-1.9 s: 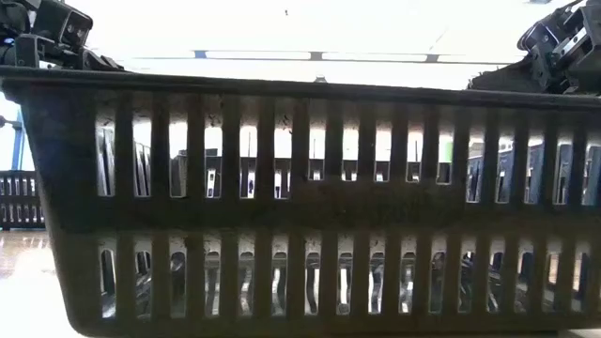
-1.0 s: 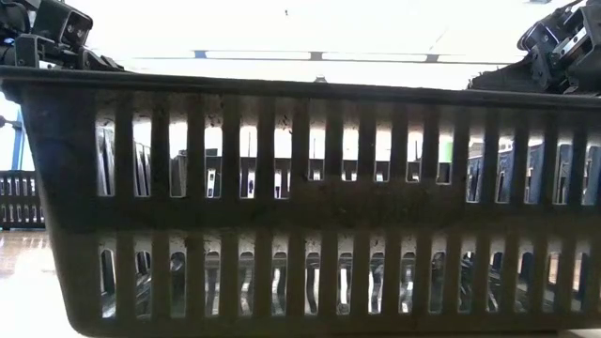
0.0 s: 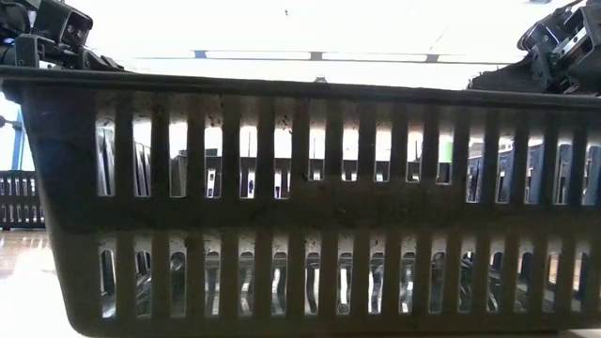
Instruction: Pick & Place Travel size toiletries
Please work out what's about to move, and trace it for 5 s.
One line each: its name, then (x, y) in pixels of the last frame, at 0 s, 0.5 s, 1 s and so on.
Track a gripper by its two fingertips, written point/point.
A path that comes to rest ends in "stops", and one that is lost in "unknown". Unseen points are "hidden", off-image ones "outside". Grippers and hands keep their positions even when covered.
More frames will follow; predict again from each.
right gripper: (469, 82)/(469, 87) (469, 82)/(469, 87) (469, 82)/(469, 87) (469, 82)/(469, 87) (470, 82)/(470, 87) (471, 82)/(471, 87) (472, 81)/(472, 87) (474, 80)/(474, 86) (474, 80)/(474, 85) (468, 77)/(468, 82) (458, 70)/(459, 75)

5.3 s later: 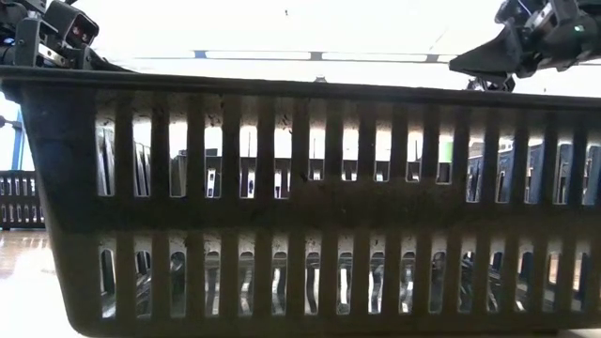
right gripper: (449, 63)/(450, 69) (421, 83)/(423, 88) (414, 124)/(418, 128) (406, 165)/(413, 169) (385, 190)/(420, 192) (380, 193)/(423, 195) (381, 200)/(423, 202) (380, 216)/(418, 218) (383, 223)/(408, 224) (386, 230)/(397, 231) (385, 202)/(390, 204)

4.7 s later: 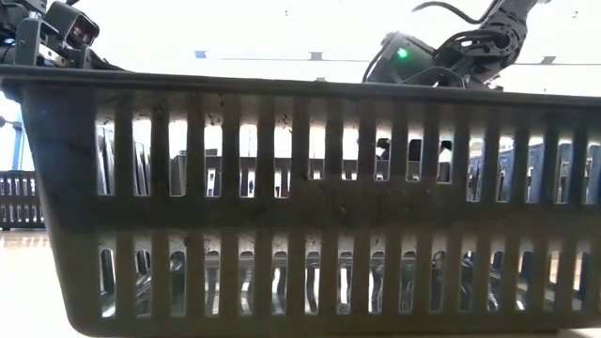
white plastic toiletry packet: hidden hidden (355, 99) (351, 88) (345, 79) (344, 76) (357, 92) (378, 95) (402, 91) (395, 69) (387, 62)
left gripper: (151, 81)/(149, 84) (151, 81)/(149, 84) (151, 81)/(149, 84) (151, 81)/(149, 84) (151, 81)/(149, 84) (151, 81)/(149, 84) (151, 81)/(149, 84) (152, 78)/(151, 82) (153, 73)/(152, 77) (154, 65)/(157, 72) (151, 46)/(161, 64)
right gripper: (387, 233)/(393, 234) (381, 173)/(386, 175) (354, 80)/(356, 83) (353, 67)/(355, 72) (348, 58)/(350, 62) (347, 54)/(348, 59) (358, 71)/(361, 75) (378, 75)/(381, 79) (402, 70)/(405, 74) (396, 47)/(399, 52) (387, 40)/(390, 45)

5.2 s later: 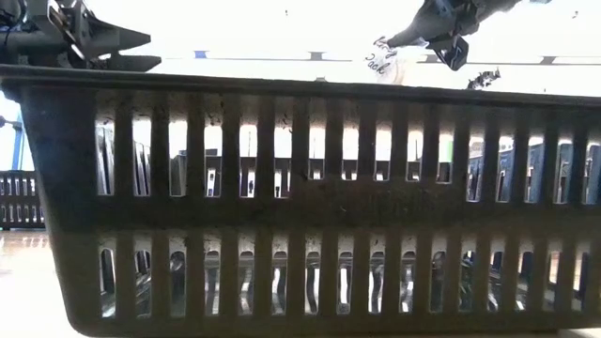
white plastic toiletry packet: (386, 63) (375, 58) (364, 51) (363, 48) (355, 49) (321, 55) (311, 59) stops
left gripper: (150, 38)/(161, 60) (161, 59)/(161, 62) (180, 62)/(179, 64) (209, 70)/(208, 73) (237, 66)/(233, 78) (242, 67)/(244, 82) (261, 70)/(254, 84) (273, 59)/(270, 79) (290, 54)/(285, 78) (307, 55)/(293, 78) (309, 58)/(302, 70)
right gripper: (386, 42)/(389, 47) (377, 37)/(379, 41) (367, 27)/(370, 32) (368, 21)/(371, 25) (361, 23)/(363, 27) (330, 34)/(331, 38) (322, 39)/(323, 44) (321, 37)/(322, 42) stops

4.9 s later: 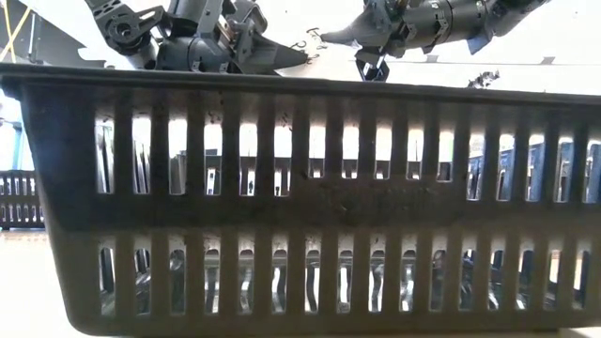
white plastic toiletry packet: (309, 56) (309, 56) (309, 56) (309, 56) (309, 56) (308, 64) (303, 96) hidden hidden hidden hidden
left gripper: (308, 57)/(300, 71) (311, 59)/(308, 63) (311, 59)/(308, 63) (310, 63)/(308, 66) (310, 63)/(308, 66) (308, 70)/(307, 73) (299, 114)/(297, 117) (294, 165)/(291, 167) (304, 180)/(300, 182) (304, 184)/(300, 186) (313, 178)/(288, 189)
right gripper: (320, 36)/(321, 39) (319, 37)/(322, 40) (317, 32)/(347, 64) (354, 28)/(359, 63) (390, 13)/(377, 47) (392, 14)/(382, 42) (394, 13)/(390, 32) (392, 16)/(388, 32) (390, 19)/(386, 33) stops

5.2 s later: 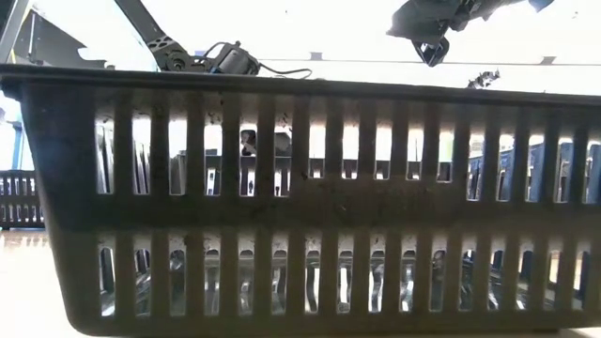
left gripper: (319, 173)/(280, 191) (319, 171)/(277, 188) (312, 117)/(282, 129) (316, 89)/(301, 98) (303, 69)/(299, 74) (249, 60)/(247, 64) (209, 56)/(208, 61) (199, 47)/(198, 52) (197, 55)/(196, 60) stops
right gripper: (390, 22)/(386, 33) (390, 22)/(386, 33) (390, 22)/(386, 33) (390, 22)/(386, 33) (389, 22)/(385, 33) (388, 24)/(384, 34) (387, 26)/(383, 35) (386, 24)/(382, 33) (380, 21)/(378, 35) (366, 63)/(370, 81) (380, 101)/(399, 111)

